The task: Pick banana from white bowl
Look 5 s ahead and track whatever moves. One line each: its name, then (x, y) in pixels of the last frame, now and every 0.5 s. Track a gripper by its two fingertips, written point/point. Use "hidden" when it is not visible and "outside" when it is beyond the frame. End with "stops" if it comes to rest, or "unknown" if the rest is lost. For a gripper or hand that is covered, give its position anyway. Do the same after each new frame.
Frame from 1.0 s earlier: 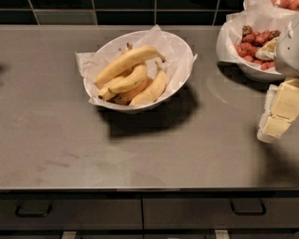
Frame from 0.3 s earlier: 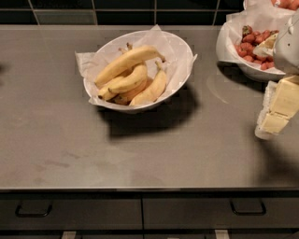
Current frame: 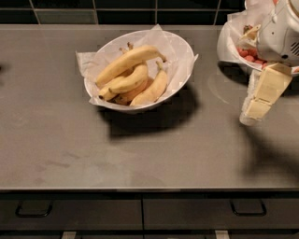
cream robot gripper: (247, 121)/(237, 43) (214, 99)/(201, 34) (204, 95)/(192, 34) (191, 91)/(178, 33) (179, 83)/(167, 28) (170, 75)/(160, 26) (165, 74)/(157, 30) (159, 67)/(155, 40) (156, 66)/(152, 39) (156, 67)/(150, 31) (154, 67)/(148, 35)

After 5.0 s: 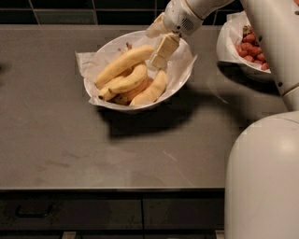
long yellow banana: (126, 62) (126, 63) (125, 64) (129, 60) (133, 55) (142, 48) (153, 47) (162, 50) (162, 55) (167, 52) (172, 49)
curved yellow banana: (133, 77) (133, 77) (133, 77) (133, 76) (134, 75) (134, 74) (139, 74) (144, 74) (140, 75) (141, 74) (143, 74)
cream robot gripper: (154, 67)/(148, 35) (147, 68)/(144, 43) (146, 66)/(146, 47) (148, 62)/(147, 42) (150, 57)/(148, 38) (160, 51)/(157, 32) (170, 55)/(168, 35) (177, 61)/(177, 39) (180, 66)/(181, 43) (182, 62)/(184, 37) (184, 59)/(187, 32)

